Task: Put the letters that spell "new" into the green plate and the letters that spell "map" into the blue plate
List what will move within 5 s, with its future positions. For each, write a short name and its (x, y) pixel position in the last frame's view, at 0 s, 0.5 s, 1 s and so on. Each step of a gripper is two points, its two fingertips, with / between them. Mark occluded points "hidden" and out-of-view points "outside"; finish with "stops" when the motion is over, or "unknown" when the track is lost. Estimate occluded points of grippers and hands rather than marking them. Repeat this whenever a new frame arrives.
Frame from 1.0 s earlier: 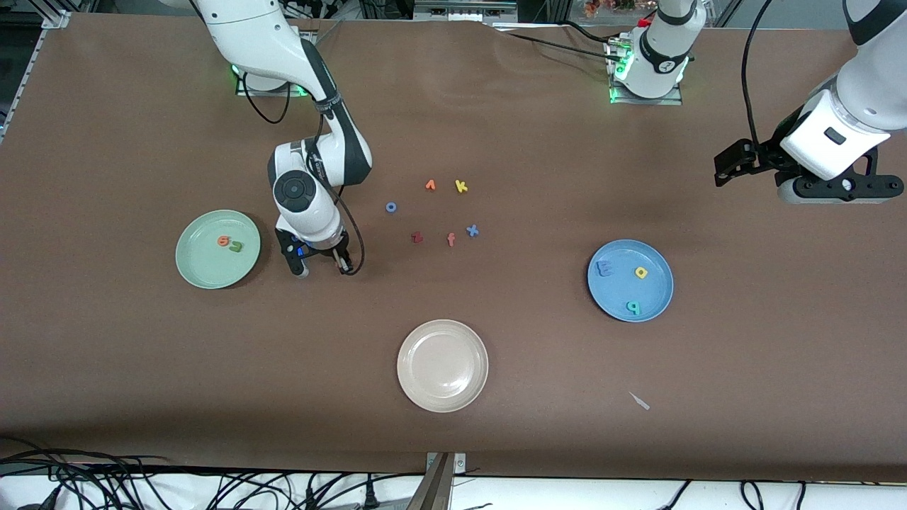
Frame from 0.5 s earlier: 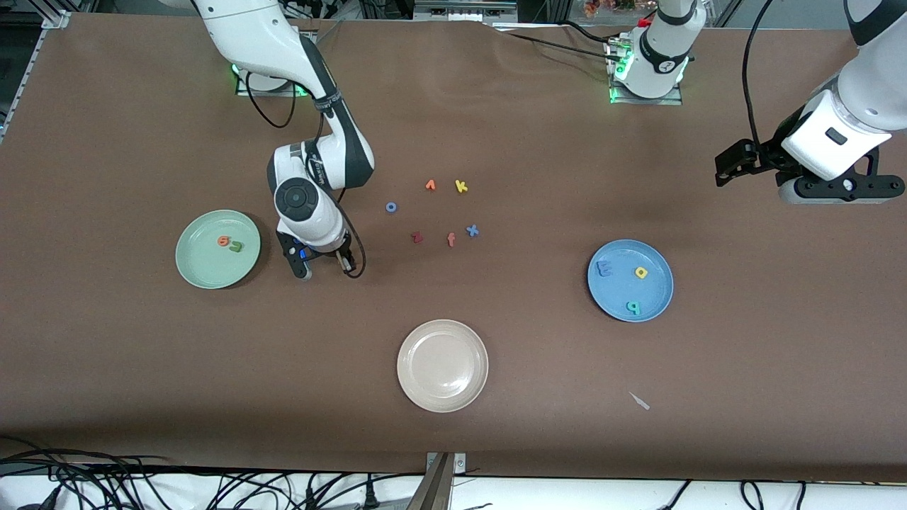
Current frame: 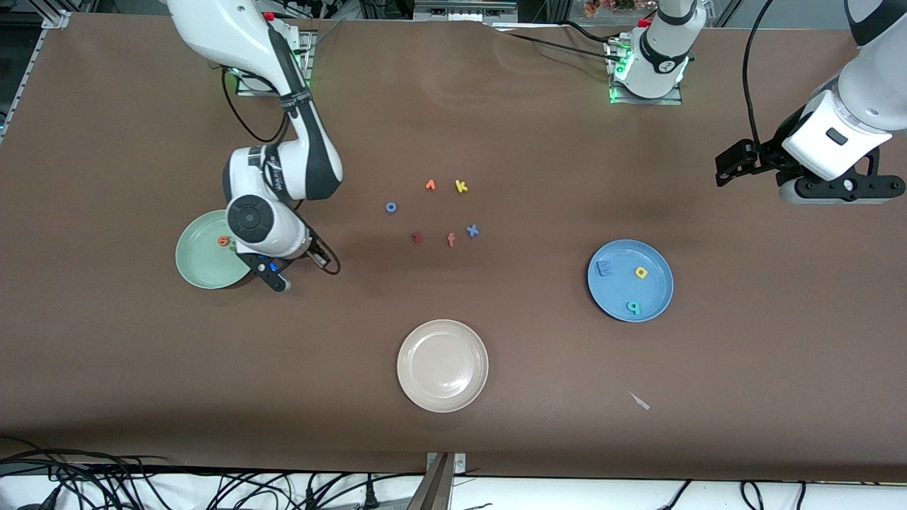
red letter w: hidden hidden (237, 245) (204, 241) (204, 241) hidden hidden (204, 241) stops
robot's right gripper: (309, 245)/(317, 253) (270, 237)/(280, 243) (238, 236)/(249, 239) (202, 235)/(215, 237) (205, 226)/(241, 232) (233, 221)/(271, 227) (247, 222)/(288, 220) (198, 210)/(245, 207) (117, 159)/(171, 155) (82, 151)/(137, 150) (81, 159)/(136, 158)

